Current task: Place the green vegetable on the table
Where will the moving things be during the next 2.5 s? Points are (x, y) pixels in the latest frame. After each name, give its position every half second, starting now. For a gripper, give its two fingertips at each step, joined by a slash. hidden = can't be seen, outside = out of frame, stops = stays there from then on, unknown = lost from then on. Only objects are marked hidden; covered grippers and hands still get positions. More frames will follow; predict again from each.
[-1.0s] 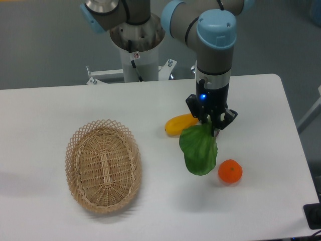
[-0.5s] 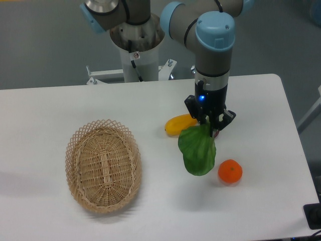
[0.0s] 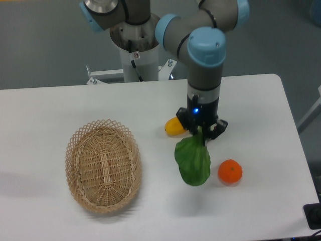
green leafy bok choy: (194, 157) (190, 183) (194, 190) (194, 194) (193, 196) (191, 197)
gripper: (205, 142)/(195, 138) (196, 168)/(186, 167) (202, 177)/(192, 175) (214, 178)/(186, 173) (228, 171)/(195, 169) (249, 142)/(215, 137)

